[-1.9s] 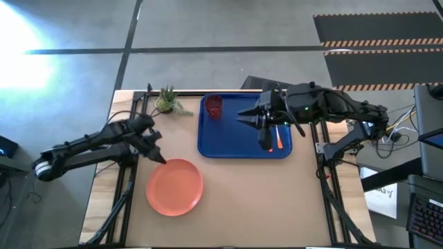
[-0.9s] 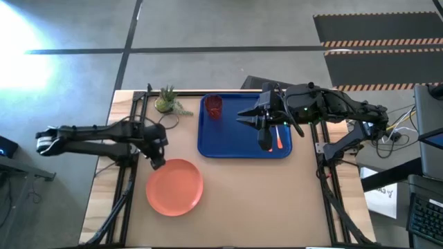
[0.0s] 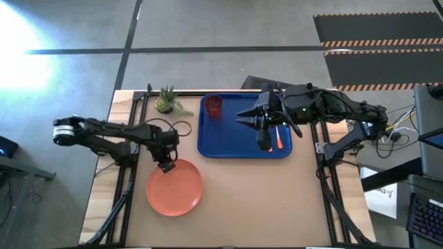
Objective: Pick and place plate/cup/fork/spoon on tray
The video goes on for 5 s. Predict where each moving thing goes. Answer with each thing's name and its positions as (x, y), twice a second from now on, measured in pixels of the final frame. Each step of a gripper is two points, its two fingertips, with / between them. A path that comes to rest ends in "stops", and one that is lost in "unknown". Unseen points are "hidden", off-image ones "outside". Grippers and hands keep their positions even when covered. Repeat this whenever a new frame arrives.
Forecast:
salmon pink plate: (174, 187) (187, 183) (224, 154) (244, 143) (237, 143) (212, 139) (206, 135) stops
left gripper: (166, 167)/(169, 165) (176, 164)/(178, 162) (204, 139)/(206, 136) (222, 129)/(224, 127) (215, 128)/(217, 126) (190, 124)/(192, 122) (182, 120)/(184, 118) stops
right gripper: (235, 120)/(236, 114) (235, 120)/(236, 114) (235, 121)/(236, 114) (239, 123)/(240, 117) (252, 130)/(252, 123) (268, 135)/(267, 127) (272, 134)/(271, 126) (275, 127)/(271, 119) (276, 124)/(272, 115) stops

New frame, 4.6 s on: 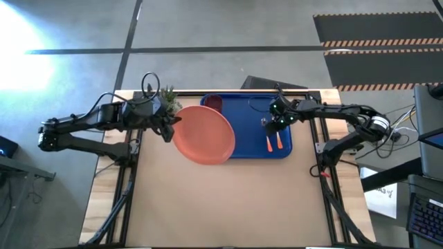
right gripper: (277, 124)/(273, 116) (277, 123)/(273, 116) (277, 123)/(274, 117) (277, 122)/(274, 117) (276, 122)/(274, 118) (276, 121)/(273, 118) (278, 118)/(275, 113) (275, 115)/(271, 106) (273, 117)/(268, 108) (270, 120)/(265, 113) (267, 123)/(262, 118)

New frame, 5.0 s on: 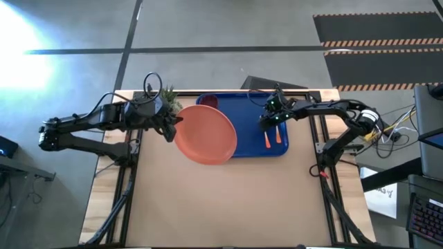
salmon pink plate: (206, 135) (206, 135) (206, 135) (206, 135) (206, 135) (213, 137) (229, 135) (242, 133) (242, 129) stops
left gripper: (182, 120)/(184, 118) (182, 120)/(184, 118) (182, 120)/(184, 118) (182, 120)/(184, 118) (183, 121)/(185, 119) (190, 123)/(192, 121) (209, 122)/(211, 120) (224, 121)/(227, 119) (225, 118)/(228, 116) (225, 117)/(228, 115) (222, 115)/(230, 118)
right gripper: (267, 123)/(262, 118) (267, 122)/(262, 118) (266, 120)/(262, 118) (266, 118)/(263, 116) (269, 114)/(265, 111) (270, 111)/(267, 105) (275, 105)/(272, 99) (277, 101)/(275, 95) (272, 103)/(271, 99) stops

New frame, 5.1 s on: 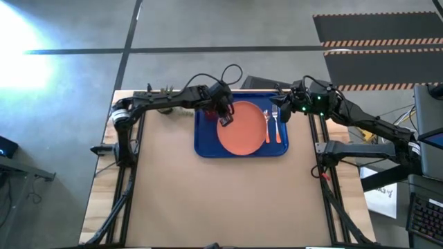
salmon pink plate: (242, 128) (239, 130) (239, 130) (239, 130) (239, 130) (239, 130) (239, 130) (239, 130) (239, 130) (238, 134) (237, 143)
blue tray: (241, 124) (241, 124) (241, 124) (241, 124) (241, 124) (241, 124) (241, 124) (241, 124) (241, 124) (239, 128) (237, 137)
red translucent cup: (209, 107) (209, 107) (209, 107) (209, 107) (209, 107) (209, 107) (209, 107) (209, 107) (209, 107) (206, 112) (201, 126)
left gripper: (221, 114)/(230, 118) (218, 109)/(230, 114) (198, 115)/(207, 114) (183, 126)/(191, 122) (171, 135)/(179, 131) (158, 122)/(163, 117) (145, 108)/(146, 103) (143, 107)/(144, 101) (144, 107)/(144, 103) stops
right gripper: (269, 100)/(269, 98) (271, 104)/(271, 101) (278, 119)/(278, 114) (282, 124)/(281, 119) (283, 123)/(283, 118) (282, 123)/(284, 120) (281, 123)/(286, 122) (281, 123)/(286, 123) (282, 124)/(286, 123) stops

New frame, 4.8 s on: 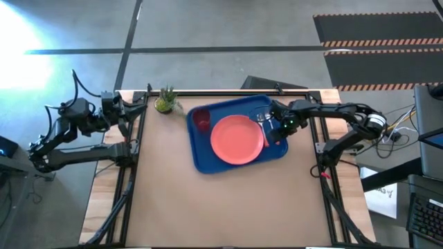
salmon pink plate: (237, 140) (238, 148) (234, 157) (229, 160) (229, 160) (229, 160) (229, 160) (230, 161) (231, 166) stops
blue tray: (237, 133) (237, 142) (233, 151) (228, 154) (228, 154) (228, 154) (228, 154) (228, 155) (231, 159) (231, 161) (232, 162)
red translucent cup: (201, 120) (200, 133) (195, 142) (189, 147) (189, 147) (189, 147) (189, 147) (190, 148) (193, 149) stops
spoon with orange handle: (263, 130) (264, 137) (260, 145) (255, 147) (255, 147) (255, 147) (255, 147) (255, 148) (258, 153) (260, 155) (260, 157)
fork with orange handle: (272, 127) (272, 133) (267, 140) (263, 140) (263, 140) (263, 140) (263, 140) (264, 142) (267, 147) (268, 150) (269, 152)
right gripper: (279, 122)/(282, 121) (280, 125)/(283, 124) (275, 134)/(278, 133) (269, 138)/(273, 137) (260, 120)/(263, 118) (234, 97)/(236, 95) (235, 103)/(237, 102) (237, 110)/(240, 109) (243, 117)/(246, 116) (245, 119)/(248, 118) (249, 121)/(252, 120)

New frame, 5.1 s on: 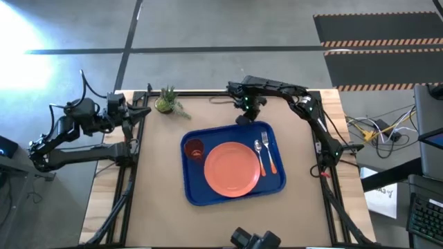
fork with orange handle: (269, 152) (272, 162) stops
left gripper: (152, 110)/(152, 108) (153, 111)/(153, 109) (156, 113)/(156, 111) (155, 115)/(155, 113) (151, 125)/(151, 123) (147, 136)/(147, 133) (145, 135)/(145, 133) (143, 131)/(143, 129) (147, 132)/(147, 130) (154, 135)/(154, 133) (160, 138)/(160, 136)
right gripper: (250, 121)/(253, 120) (256, 127)/(259, 126) (263, 111)/(266, 109) (272, 104)/(273, 102) (280, 118)/(281, 115) (289, 131)/(290, 128) (296, 127)/(297, 125) (304, 119)/(304, 117) (305, 122)/(305, 120) (302, 131)/(302, 129) (299, 139)/(299, 137)

